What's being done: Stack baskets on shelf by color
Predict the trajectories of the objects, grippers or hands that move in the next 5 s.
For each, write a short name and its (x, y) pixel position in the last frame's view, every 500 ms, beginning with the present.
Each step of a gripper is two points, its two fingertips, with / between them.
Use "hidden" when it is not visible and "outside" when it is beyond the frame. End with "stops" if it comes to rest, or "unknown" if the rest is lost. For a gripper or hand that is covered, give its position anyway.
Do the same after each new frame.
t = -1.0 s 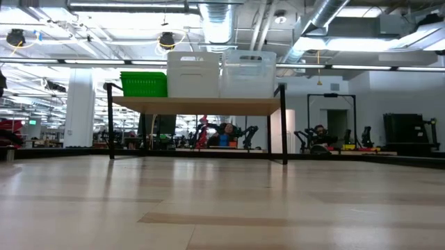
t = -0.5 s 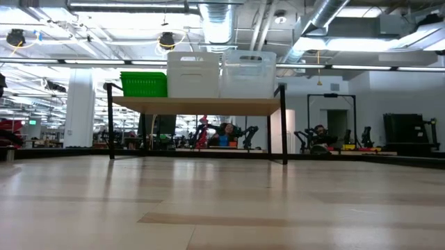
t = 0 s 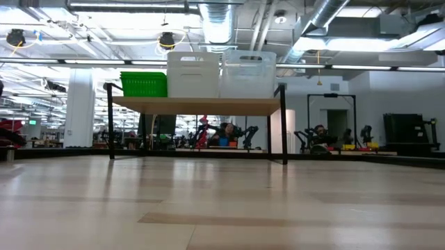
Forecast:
robot's left gripper: outside outside (114, 33)/(114, 33) (115, 52)/(115, 52) (108, 43)/(108, 43) (108, 29)/(108, 29) (112, 48)/(112, 48) stops
robot's right gripper: outside outside/(346, 6) (358, 11)/(351, 22) (363, 9)/(355, 20) (355, 23)/(349, 33) (354, 22)/(349, 31) (346, 39)/(343, 45) (342, 68)/(340, 74) (355, 34)/(349, 41) (354, 58)/(348, 63) (354, 60)/(348, 66)

